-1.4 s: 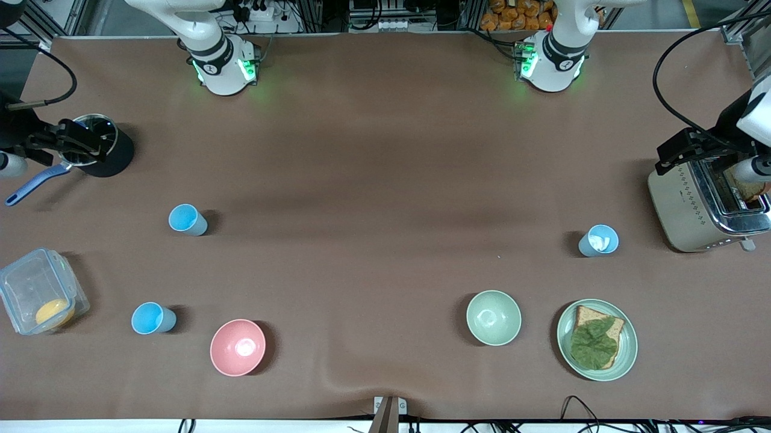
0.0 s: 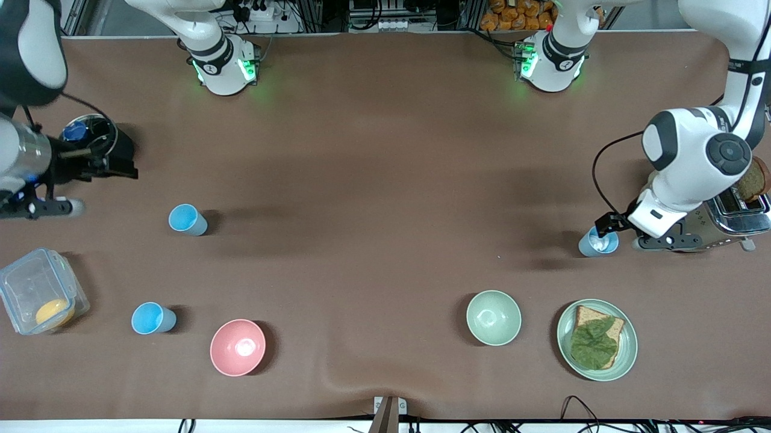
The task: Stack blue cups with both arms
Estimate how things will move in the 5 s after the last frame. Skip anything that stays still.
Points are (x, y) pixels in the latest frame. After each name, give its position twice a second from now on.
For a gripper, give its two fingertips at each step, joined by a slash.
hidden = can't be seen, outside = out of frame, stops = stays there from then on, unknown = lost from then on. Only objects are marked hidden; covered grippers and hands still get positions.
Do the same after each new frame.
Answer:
blue cup: (188, 220) (188, 220) (188, 220) (189, 219) (190, 215) (180, 198) (199, 181) (256, 177) (290, 182) (323, 190) (352, 198)
blue cup: (599, 241) (599, 241) (599, 241) (582, 240) (541, 235) (437, 211) (380, 212) (364, 212) hidden (363, 212) (363, 212)
robot's left gripper: (601, 236)/(637, 234) (612, 235)/(647, 234) (605, 236)/(636, 235) (604, 242)/(614, 242) (555, 239)/(556, 239) (449, 212)/(450, 211) (387, 208)/(388, 208) (373, 208)/(374, 208) (359, 216)/(377, 210) (362, 212)/(395, 199) (429, 219)/(465, 202)
robot's right gripper: (91, 176)/(135, 173) (125, 219)/(160, 219) (142, 218)/(172, 216) (169, 219)/(192, 216) (181, 218)/(182, 218) (171, 201)/(172, 201) (182, 181)/(184, 181) (250, 176)/(251, 176) (281, 180)/(283, 180) (312, 187)/(313, 188) (343, 192)/(344, 193)

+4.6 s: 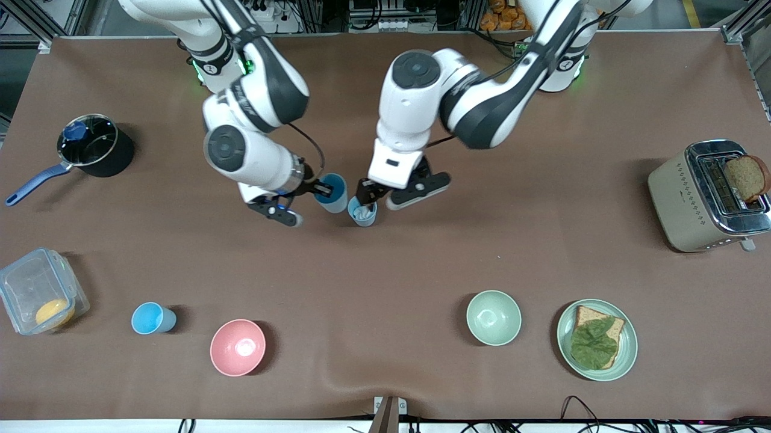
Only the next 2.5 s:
blue cup: (331, 192) (356, 199) (360, 204) stops
robot's left gripper: (370, 209)/(404, 195) (453, 222)/(490, 203) (555, 232)/(596, 216) (626, 217)/(671, 201) (681, 195)/(731, 181) (682, 174)/(732, 163)
robot's right gripper: (323, 189)/(324, 190) (348, 193)/(349, 194) (347, 194)/(356, 198) (263, 185)/(297, 193) (122, 179)/(163, 176) (70, 165)/(117, 162)

